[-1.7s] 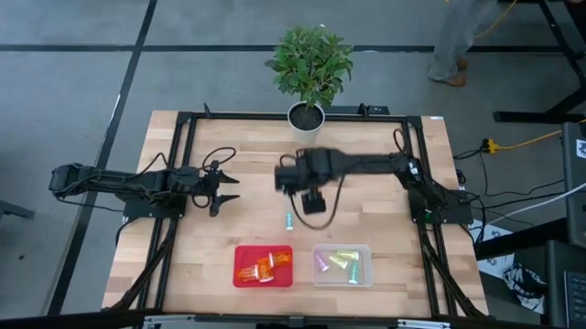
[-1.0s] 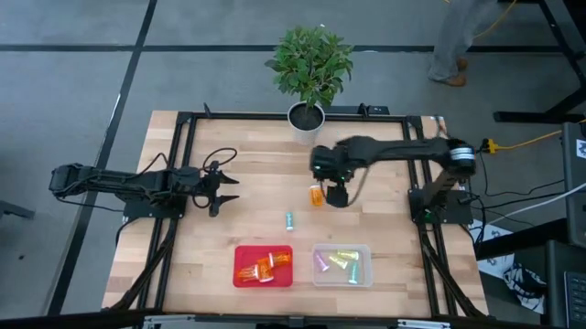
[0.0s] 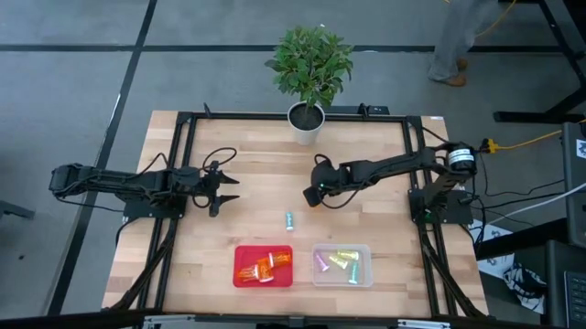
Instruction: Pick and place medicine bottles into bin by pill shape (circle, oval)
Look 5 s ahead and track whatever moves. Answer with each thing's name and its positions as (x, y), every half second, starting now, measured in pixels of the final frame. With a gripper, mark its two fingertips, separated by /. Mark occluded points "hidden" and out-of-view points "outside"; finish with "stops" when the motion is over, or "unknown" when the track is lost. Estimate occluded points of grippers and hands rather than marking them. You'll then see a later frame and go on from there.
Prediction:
orange pill bottle with white cap: hidden hidden hidden (278, 239) (276, 246) (274, 256) (276, 263) (279, 270) (281, 275) stops
robot's right gripper: (311, 194)/(323, 186) (313, 199)/(324, 191) (286, 203)/(289, 195) (274, 243)/(270, 232) (276, 259)/(271, 247) (271, 267)/(265, 256) (274, 271)/(263, 254) (271, 267)/(262, 250) (278, 214)/(283, 199) (284, 211)/(293, 200) (286, 218)/(295, 206)

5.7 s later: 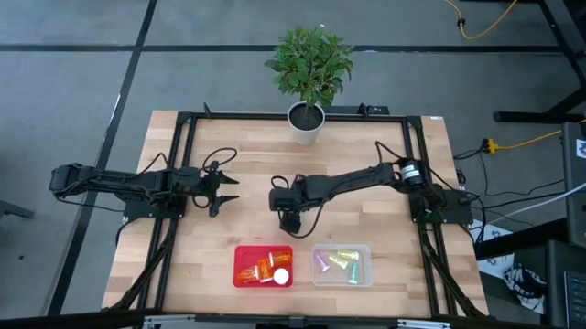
robot's right gripper: (287, 213)/(292, 198) (304, 226)/(299, 211) (303, 230)/(296, 216) (302, 233)/(293, 220) (301, 230)/(294, 218) (299, 227)/(295, 221) (306, 215)/(303, 210) (315, 219)/(312, 213) (341, 259)/(338, 252) (342, 262)/(339, 255) (341, 267)/(337, 252)

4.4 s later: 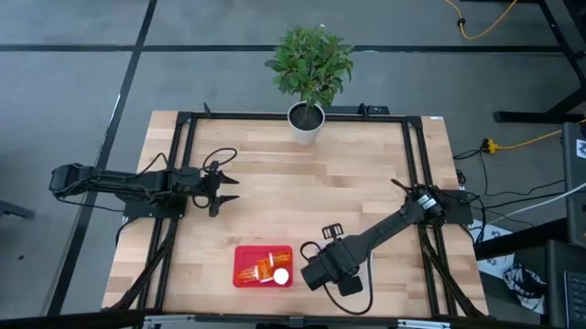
robot's right gripper: (342, 262)/(339, 255) (341, 266)/(337, 253) (342, 265)/(339, 249) (335, 227)/(336, 211) (359, 199)/(364, 186) (333, 230)/(335, 216) (323, 234)/(323, 220) (320, 241)/(319, 227) (320, 244)/(319, 231) (320, 245)/(318, 232) (314, 235)/(313, 221)

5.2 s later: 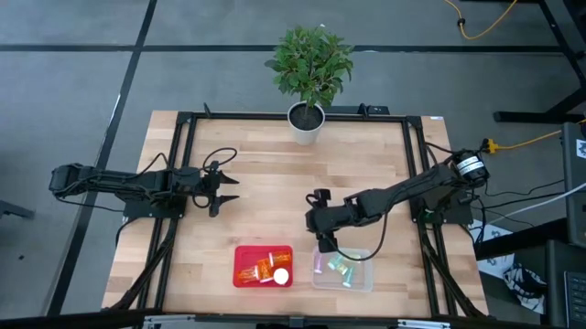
robot's right gripper: (308, 230)/(306, 216) (301, 229)/(299, 215) (299, 230)/(296, 215) (314, 227)/(310, 211) (328, 233)/(322, 219) (337, 232)/(331, 217) (355, 227)/(348, 212) (362, 225)/(356, 211) (371, 213)/(366, 199) (373, 213)/(368, 199) (383, 215)/(376, 200)

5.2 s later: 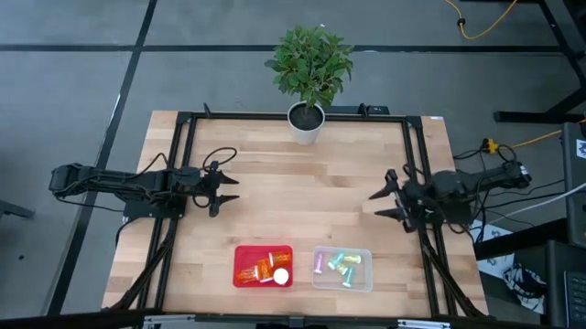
robot's right gripper: (375, 214)/(369, 199) (366, 239)/(361, 226) (367, 267)/(362, 254) (364, 270)/(362, 257) (365, 266)/(363, 253) (360, 272)/(354, 258) (362, 248)/(356, 233) (366, 209)/(365, 195) (370, 191)/(372, 178) (370, 174)/(375, 162) (368, 197)/(368, 183)

